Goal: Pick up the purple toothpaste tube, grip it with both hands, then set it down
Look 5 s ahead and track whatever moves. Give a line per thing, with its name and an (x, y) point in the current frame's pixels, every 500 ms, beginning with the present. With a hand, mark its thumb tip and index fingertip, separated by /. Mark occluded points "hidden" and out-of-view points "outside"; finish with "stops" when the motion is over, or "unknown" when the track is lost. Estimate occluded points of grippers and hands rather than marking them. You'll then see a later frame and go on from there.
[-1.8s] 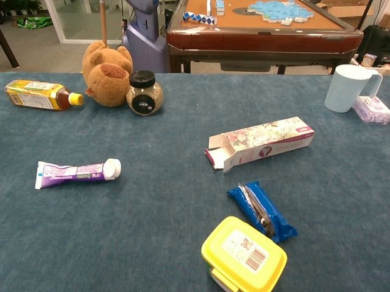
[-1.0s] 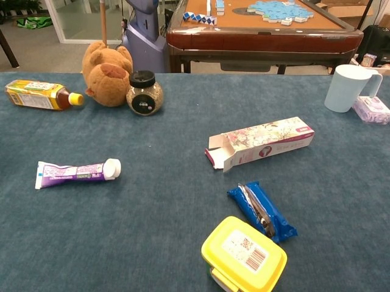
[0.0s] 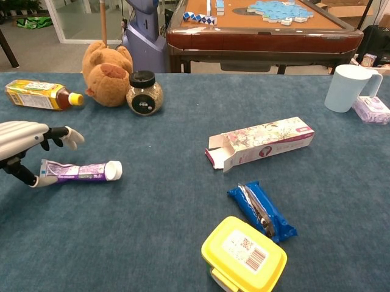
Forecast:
purple toothpaste tube: (82, 172) (83, 171) (82, 169) (81, 170) (80, 169) (74, 156) (77, 133) (93, 120) (109, 118) (114, 117) (113, 118)
left robot hand: (57, 179)/(76, 148) (62, 182)/(81, 149) (66, 175)/(79, 148) (75, 179)/(87, 156) (80, 177)/(83, 161) (76, 162)/(72, 151) (78, 140)/(74, 127) (94, 128)/(90, 114) (110, 126)/(106, 111) (115, 125)/(111, 111) (113, 127)/(110, 112)
right robot hand: outside outside outside outside outside outside (379, 81)/(340, 17) (311, 97)/(276, 48) (221, 120)/(191, 85) (179, 129)/(152, 94) (164, 130)/(139, 96)

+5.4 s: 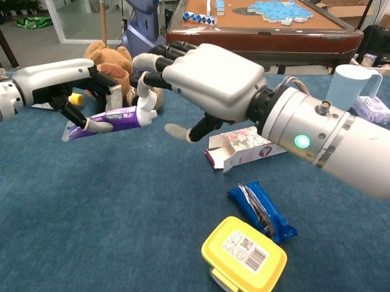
purple toothpaste tube: (112, 119) (110, 113) (110, 107) (105, 105) (116, 109) (130, 100) (133, 96) (134, 94) (133, 92) (130, 94) (128, 92)
left robot hand: (113, 127)/(110, 113) (109, 120)/(105, 106) (108, 113)/(104, 99) (102, 114)/(97, 97) (116, 117)/(112, 100) (128, 109)/(122, 91) (131, 103)/(126, 85) (132, 102)/(126, 83) (134, 99)/(128, 81) (134, 98)/(127, 80) (133, 96)/(126, 78)
right robot hand: (165, 127)/(143, 96) (178, 125)/(157, 95) (177, 128)/(157, 97) (186, 116)/(158, 38) (152, 86)/(138, 13) (113, 50)/(113, 2) (94, 39)/(99, 12) (93, 29)/(96, 6) (86, 12)/(94, 0) (76, 8)/(88, 0) (71, 9)/(84, 0)

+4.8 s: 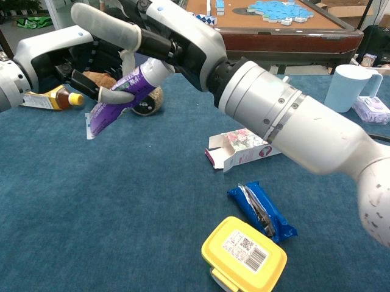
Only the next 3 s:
purple toothpaste tube: (129, 94) (127, 89) (106, 125) (85, 159) (90, 173) stops
left robot hand: (133, 97)/(127, 80) (132, 93)/(125, 75) (113, 129)/(108, 114) (90, 160)/(90, 147) (75, 159)/(86, 149) (34, 139)/(48, 132) outside
right robot hand: (72, 10)/(85, 0) (69, 7)/(82, 0) (113, 2)/(124, 0) (171, 7)/(170, 0) (226, 40)/(212, 3) (289, 89)/(269, 16) outside

